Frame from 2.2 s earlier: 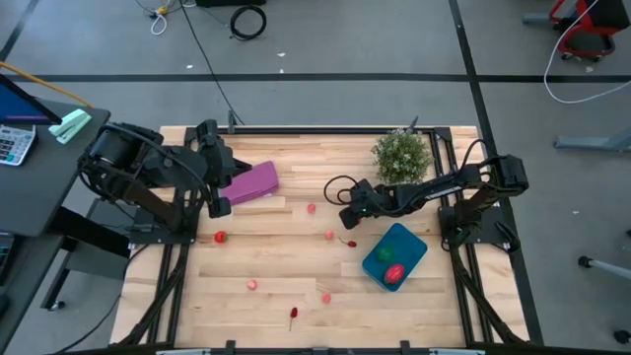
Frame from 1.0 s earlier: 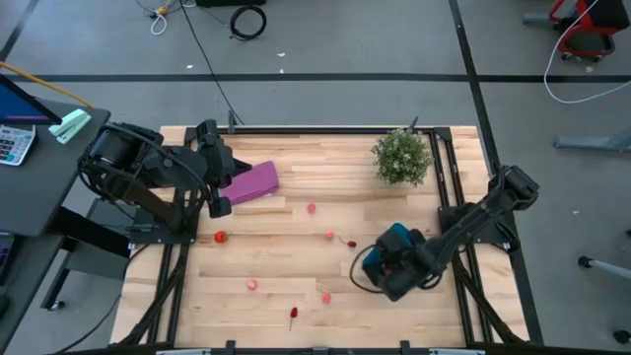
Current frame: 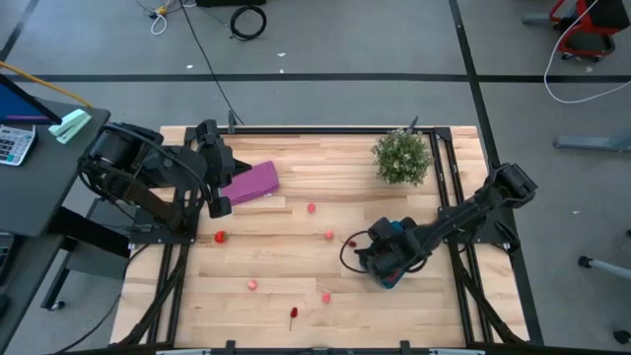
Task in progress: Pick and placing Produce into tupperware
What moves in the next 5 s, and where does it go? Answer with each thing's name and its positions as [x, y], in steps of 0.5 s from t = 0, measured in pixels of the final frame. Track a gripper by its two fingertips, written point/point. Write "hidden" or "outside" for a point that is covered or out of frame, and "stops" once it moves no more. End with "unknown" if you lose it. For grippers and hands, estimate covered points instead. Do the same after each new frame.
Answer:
robot's left gripper: [251, 167]/[251, 168] [256, 182]/[257, 187] [244, 204]/[245, 208] [238, 235]/[239, 240] [236, 235]/[238, 245] [229, 230]/[233, 240] [224, 228]/[229, 237] [227, 231]/[230, 237] [234, 235]/[234, 236] [284, 240]/[284, 240] [352, 252]/[352, 252]
robot's right gripper: [375, 241]/[381, 237] [345, 241]/[351, 234] [336, 237]/[341, 229] [334, 225]/[338, 216] [332, 209]/[337, 201] [332, 208]/[337, 200] [332, 207]/[336, 199] [331, 208]/[336, 200] [332, 210]/[337, 202] [364, 224]/[368, 218] [387, 237]/[391, 232]

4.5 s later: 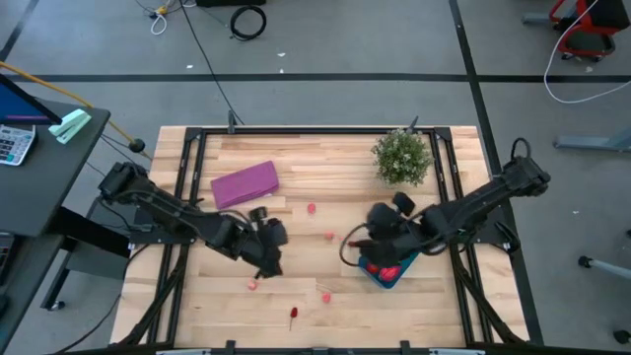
robot's left gripper: [284, 240]/[284, 240] [352, 252]/[352, 252] [384, 261]/[384, 261] [386, 262]/[385, 267] [361, 236]/[360, 245] [308, 231]/[306, 237] [329, 244]/[324, 255] [333, 227]/[328, 242] [331, 226]/[327, 241] [331, 227]/[328, 242] [332, 232]/[331, 238]
robot's right gripper: [364, 224]/[368, 218] [387, 237]/[391, 232] [388, 237]/[392, 231] [388, 238]/[392, 232] [388, 238]/[391, 232] [382, 229]/[386, 224] stops

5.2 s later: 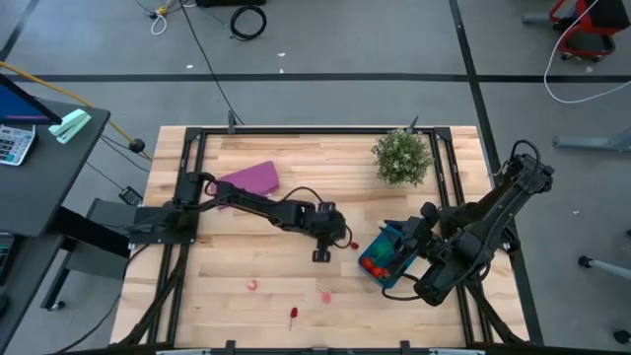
robot's left gripper: [338, 238]/[338, 241] [361, 249]/[361, 252] [376, 258]/[376, 261] [374, 251]/[372, 265] [325, 219]/[325, 230] [309, 202]/[309, 212] [312, 200]/[313, 208] [315, 202]/[315, 203] [342, 231]/[342, 231] [373, 256]/[373, 256] [372, 251]/[372, 252]
robot's right gripper: [380, 227]/[384, 221] [380, 227]/[384, 221] [379, 223]/[383, 217] [378, 218]/[382, 213] [377, 220]/[382, 214] [378, 223]/[382, 217] [378, 223]/[382, 217] [378, 223]/[382, 217] [378, 223]/[382, 217] [378, 222]/[382, 216] [375, 211]/[380, 205]

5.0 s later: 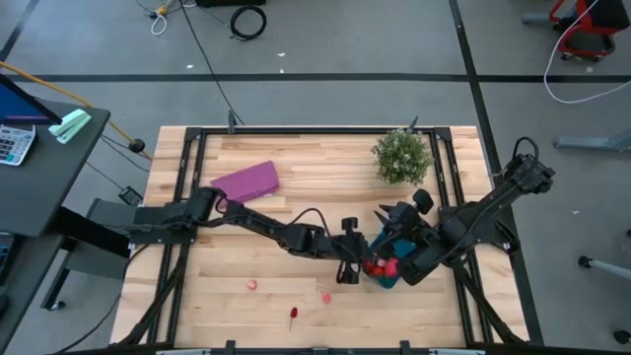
robot's left gripper: [372, 251]/[372, 252] [370, 248]/[370, 257] [327, 228]/[327, 236] [260, 184]/[262, 188] [248, 176]/[249, 179] [249, 169]/[250, 173] [248, 161]/[248, 163] stops
robot's right gripper: [375, 211]/[380, 205] [374, 206]/[379, 200] [374, 211]/[378, 206] [359, 249]/[361, 243] [349, 242]/[352, 238] [348, 249]/[351, 245] [347, 241]/[353, 233] [350, 243]/[357, 235] [353, 251]/[360, 242] stops

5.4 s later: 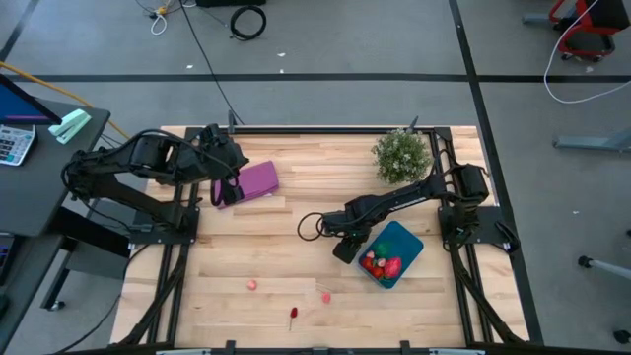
teal tupperware container: [390, 255] [390, 255] [390, 255] [390, 255] [390, 255] [390, 255] [387, 252] [383, 248] stops
pink cherry: [326, 297] [326, 297] [326, 297] [326, 297] [326, 297] [326, 297] [326, 297] hidden hidden [311, 302] [308, 299]
large pink-red fruit: [392, 267] [392, 267] [392, 267] [392, 267] [392, 267] [392, 267] [392, 264] [390, 253] [390, 245] stops
green fruit: [381, 250] hidden hidden hidden hidden hidden hidden hidden [372, 241] stops
robot's right gripper: [352, 247]/[356, 241] [356, 247]/[357, 246] [365, 250]/[366, 248] [370, 258]/[372, 256] [369, 260]/[374, 254] [347, 266]/[352, 258] [332, 290]/[334, 280] [328, 303]/[328, 292] [329, 300]/[327, 290] [320, 307]/[318, 296] [309, 301]/[306, 290]

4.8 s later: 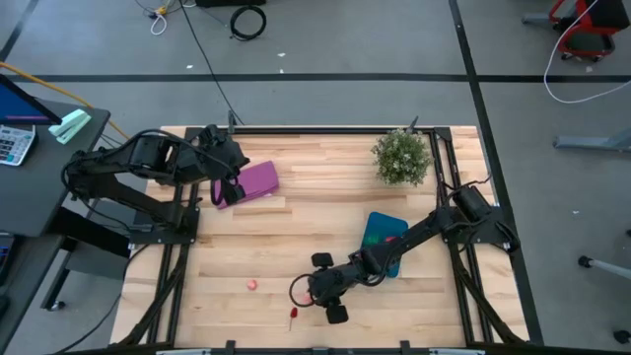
robot's left gripper: [248, 159]/[249, 161] [248, 159]/[249, 161] [249, 160]/[249, 161] [249, 160]/[249, 161] [249, 160]/[250, 161] [249, 160]/[249, 161] [249, 160]/[249, 161] [249, 160]/[249, 161] [249, 160]/[249, 161] [250, 170]/[251, 172] [252, 259]/[252, 260]
robot's right gripper: [311, 305]/[308, 294] [306, 304]/[304, 293] [309, 307]/[307, 296] [310, 306]/[307, 295] [309, 299]/[308, 293] [325, 268]/[325, 265] [379, 249]/[381, 246] [393, 235]/[396, 230] [381, 234]/[387, 224] [358, 236]/[363, 228] [355, 246]/[358, 236]

